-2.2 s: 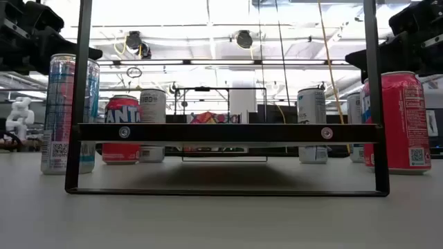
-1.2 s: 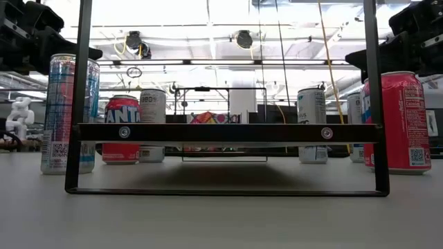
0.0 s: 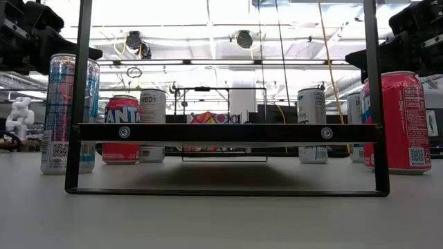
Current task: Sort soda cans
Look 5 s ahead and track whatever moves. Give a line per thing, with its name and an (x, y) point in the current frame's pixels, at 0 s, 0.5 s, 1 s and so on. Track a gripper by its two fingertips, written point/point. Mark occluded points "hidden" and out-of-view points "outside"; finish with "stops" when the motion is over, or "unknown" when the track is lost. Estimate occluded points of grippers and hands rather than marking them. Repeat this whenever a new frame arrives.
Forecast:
left gripper: (102, 53)/(99, 55) (102, 53)/(99, 55) (102, 53)/(99, 54) (102, 52)/(99, 54) (103, 52)/(100, 54) (104, 53)/(101, 55) (104, 53)/(101, 55) (102, 41)/(99, 42) outside outside outside
right gripper: (345, 57)/(348, 59) (345, 57)/(348, 59) (346, 52)/(349, 54) (347, 43)/(350, 45) (347, 35)/(350, 37) outside outside outside outside outside outside

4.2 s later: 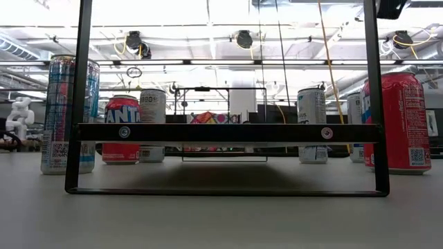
red Fanta soda can: (396, 123) (396, 123) (396, 123) (396, 123) (396, 123) (396, 123) (396, 123) (395, 122) (372, 77) (318, 10) (259, 0)
right gripper: outside outside outside (422, 0)/(381, 24) (398, 18)/(360, 52) (399, 55)/(359, 82) (415, 97)/(369, 109) (407, 105)/(374, 112) (382, 55)/(357, 72) outside outside

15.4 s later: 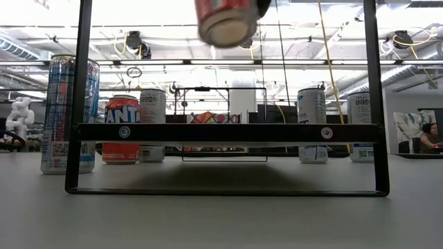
red Fanta soda can: (224, 8) (184, 39) (177, 51) (180, 64) (177, 59) (170, 60) (163, 63) (155, 67) (157, 67) (162, 67) (163, 65)
right gripper: outside (161, 0)/(176, 26) (153, 0)/(170, 39) (154, 11)/(172, 51) (152, 4)/(169, 46) (146, 3)/(164, 47) (139, 6)/(158, 51) (132, 8)/(153, 56) (133, 6)/(154, 58) (137, 2)/(157, 58) (140, 0)/(163, 54)

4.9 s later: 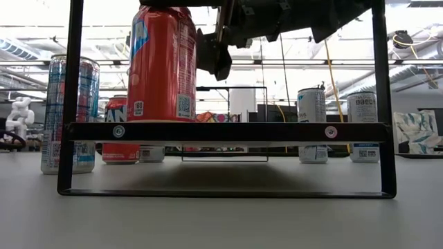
right gripper: (141, 0)/(159, 57) (139, 0)/(177, 44) (145, 0)/(192, 41) (156, 0)/(206, 43) (93, 0)/(221, 39) (109, 0)/(204, 37) (125, 0)/(187, 34) (137, 0)/(175, 40) (139, 0)/(173, 38) (132, 0)/(177, 15) (128, 0)/(178, 1)

